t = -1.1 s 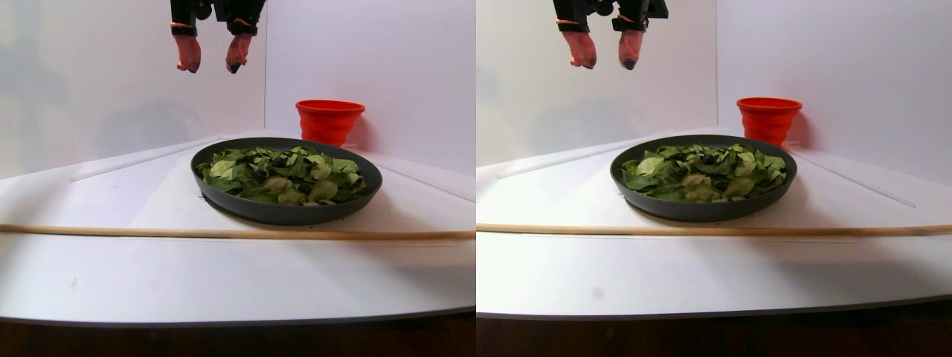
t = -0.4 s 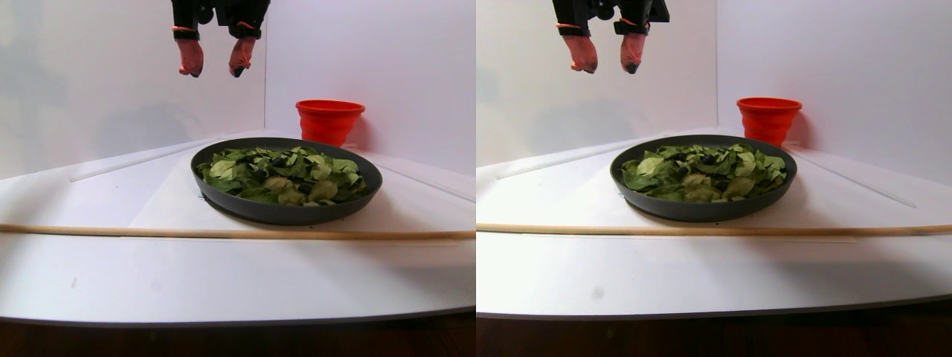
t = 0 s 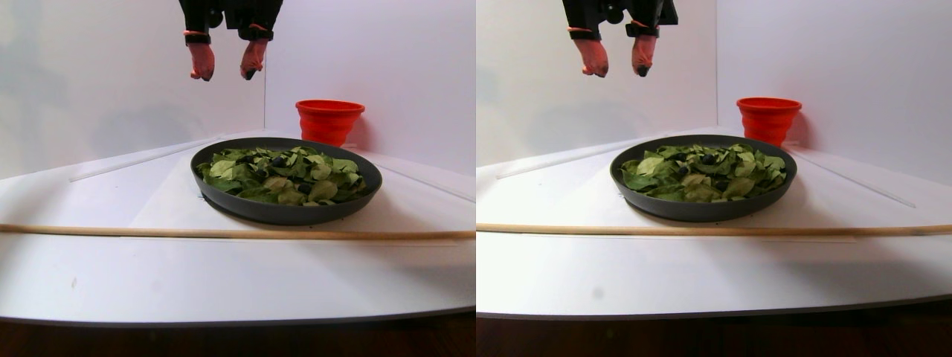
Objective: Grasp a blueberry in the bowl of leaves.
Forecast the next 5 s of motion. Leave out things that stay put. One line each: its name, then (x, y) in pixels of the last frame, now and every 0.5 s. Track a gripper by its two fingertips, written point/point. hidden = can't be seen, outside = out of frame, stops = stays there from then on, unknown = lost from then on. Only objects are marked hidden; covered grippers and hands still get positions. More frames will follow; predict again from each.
gripper: (205, 79)/(247, 77) (240, 89)/(278, 86) (247, 107)/(283, 104) (248, 120)/(281, 117) (248, 132)/(278, 131) (249, 143)/(278, 141) (247, 153)/(275, 150) (247, 161)/(277, 158) (247, 165)/(277, 162) (246, 170)/(274, 168) (247, 173)/(275, 172)

